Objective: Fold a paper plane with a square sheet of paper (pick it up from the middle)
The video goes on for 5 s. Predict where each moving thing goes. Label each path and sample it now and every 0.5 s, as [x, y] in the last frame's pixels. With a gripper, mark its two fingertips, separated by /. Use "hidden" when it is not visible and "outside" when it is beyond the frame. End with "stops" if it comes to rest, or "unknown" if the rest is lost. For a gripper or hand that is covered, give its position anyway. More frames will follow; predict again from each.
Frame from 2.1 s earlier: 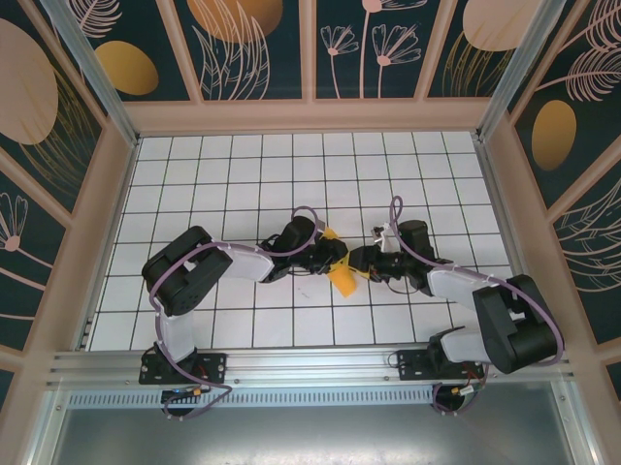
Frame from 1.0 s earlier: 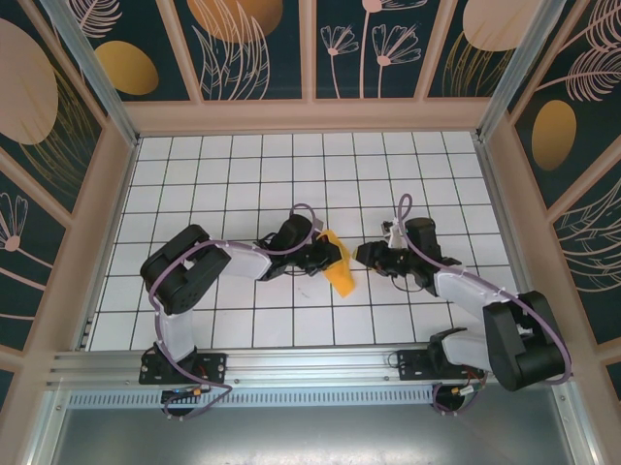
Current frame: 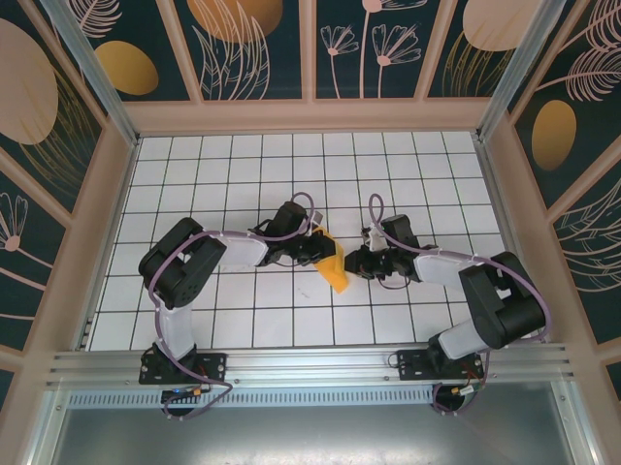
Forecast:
yellow sheet of paper: [330, 261] [330, 260] [330, 260] [330, 260] [327, 254] [323, 251] [321, 251] [318, 249] [318, 248] stops
robot's left gripper: [335, 254]/[337, 253] [331, 257]/[337, 253] [336, 264]/[340, 261] [337, 261]/[338, 260] [333, 252]/[333, 252] [327, 251]/[327, 251] [324, 251]/[325, 251] [318, 252]/[319, 252] [316, 251]/[317, 252] stops
robot's right gripper: [342, 267]/[345, 269] [341, 267]/[344, 268] [341, 266]/[344, 267] [341, 263]/[344, 264] [343, 263]/[347, 264] [340, 261]/[344, 262] [335, 261]/[338, 262] [331, 260]/[335, 261] [327, 262]/[330, 263] [322, 265]/[325, 266] [320, 265]/[323, 266]

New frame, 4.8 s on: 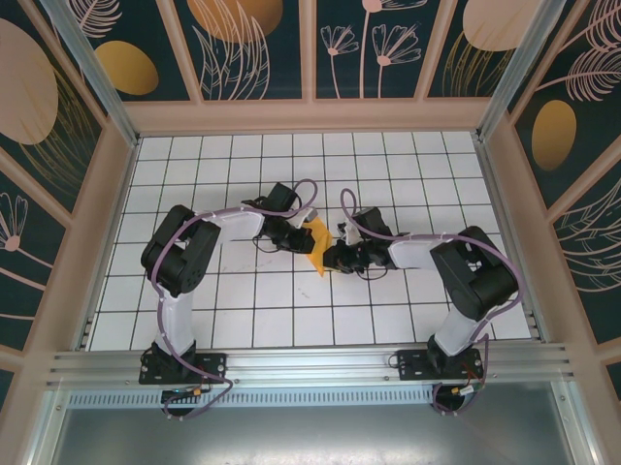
robot's right gripper: [321, 264]/[325, 266] [319, 266]/[322, 267] [318, 262]/[322, 263] [317, 266]/[320, 268] [317, 267]/[321, 268] [318, 268]/[321, 269] [317, 265]/[319, 266] [317, 269]/[319, 270] [319, 245]/[321, 247] [320, 253]/[322, 254] [331, 236]/[334, 238]

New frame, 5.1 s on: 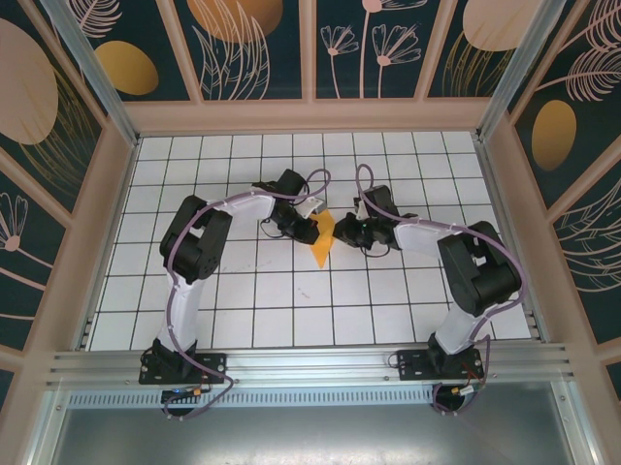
robot's left gripper: [314, 241]/[315, 242] [315, 242]/[316, 242] [315, 242]/[316, 242] [315, 242]/[316, 242] [315, 241]/[316, 242] [313, 240]/[317, 241] [308, 215]/[313, 216] [317, 233]/[318, 233] [314, 237]/[315, 237] stops
robot's right gripper: [333, 235]/[336, 236] [326, 233]/[328, 235] [327, 234]/[330, 235] [327, 228]/[330, 229] [329, 222]/[331, 223] [331, 227]/[333, 229] [331, 227]/[332, 228] [330, 227]/[332, 228] [328, 225]/[331, 226] [325, 241]/[327, 242] [323, 242]/[325, 243]

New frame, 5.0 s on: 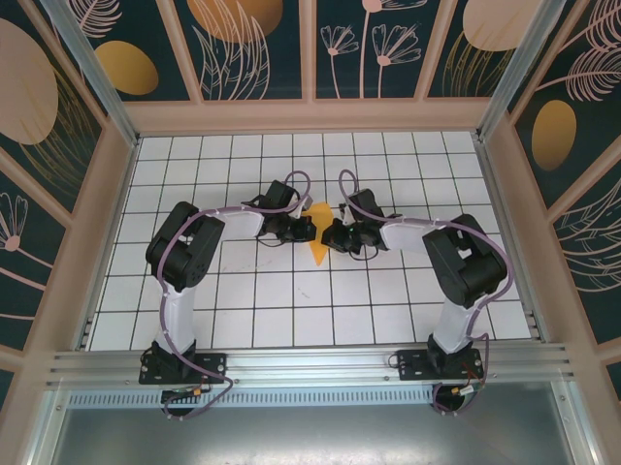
robot's right gripper: [322, 242]/[324, 243] [322, 253]/[324, 254] [316, 255]/[319, 256] [316, 257]/[318, 258] [316, 257]/[318, 258] [315, 250]/[317, 251] [313, 257]/[314, 258] [312, 261]/[314, 262] [318, 242]/[320, 243] [324, 243]/[325, 244] [325, 224]/[327, 225]

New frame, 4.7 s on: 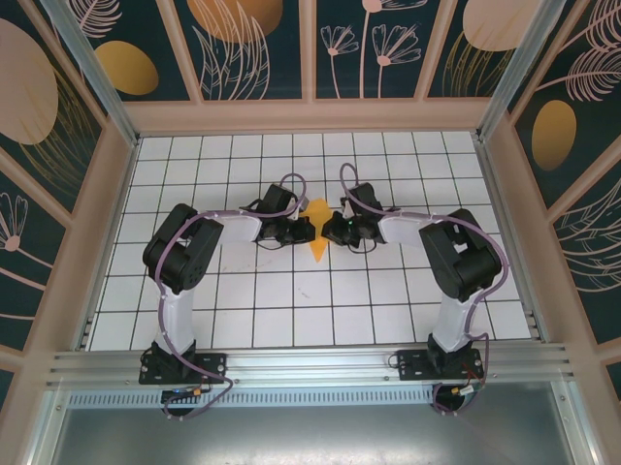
yellow sheet of paper: [317, 226] [317, 225] [317, 225] [317, 230] [316, 241] [317, 244] stops
robot's left gripper: [313, 237]/[314, 237] [312, 237]/[314, 236] [312, 237]/[314, 236] [312, 239]/[314, 239] [314, 256]/[319, 255] [316, 246]/[321, 246] [313, 254]/[315, 254] [312, 257]/[313, 257] [313, 256]/[314, 256] [311, 257]/[313, 256] [310, 253]/[318, 249]
robot's right gripper: [323, 235]/[325, 236] [326, 231]/[328, 232] [328, 220]/[330, 221] [329, 225]/[331, 226] [336, 235]/[343, 238] [335, 244]/[342, 247] [332, 240]/[339, 244] [330, 240]/[336, 244] [324, 242]/[329, 245] [319, 252]/[324, 254] [325, 256]/[325, 257]

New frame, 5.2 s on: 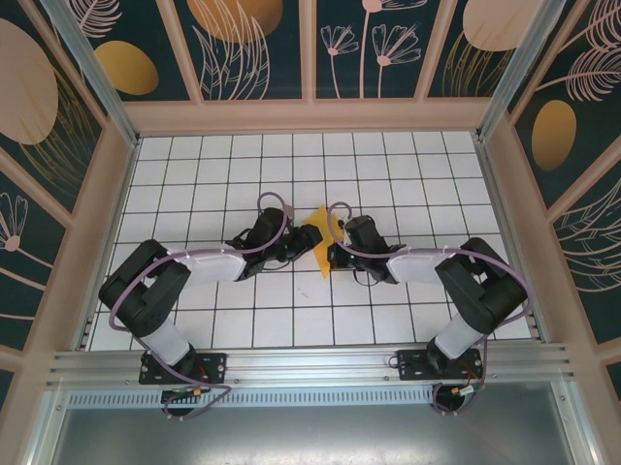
yellow sheet of paper: [323, 239] [323, 240] [324, 241] [325, 240] [323, 239] [323, 239] [326, 238] [329, 237] [328, 239] [329, 248] [329, 251]
robot's left gripper: [311, 245]/[321, 237] [315, 242]/[324, 230] [320, 237]/[328, 226] [320, 239]/[326, 232] [319, 245]/[329, 236] [322, 242]/[328, 236] [325, 240]/[327, 239] [324, 238]/[325, 237] [324, 238]/[325, 238] [322, 253]/[323, 253] [326, 250]/[326, 250]
robot's right gripper: [329, 253]/[330, 253] [331, 254]/[332, 254] [331, 254]/[331, 254] [332, 252]/[333, 252] [331, 250]/[332, 250] [330, 250]/[331, 249] [330, 250]/[334, 249] [344, 241]/[346, 241] [339, 238]/[339, 239] [334, 247]/[335, 247] [336, 258]/[341, 257]

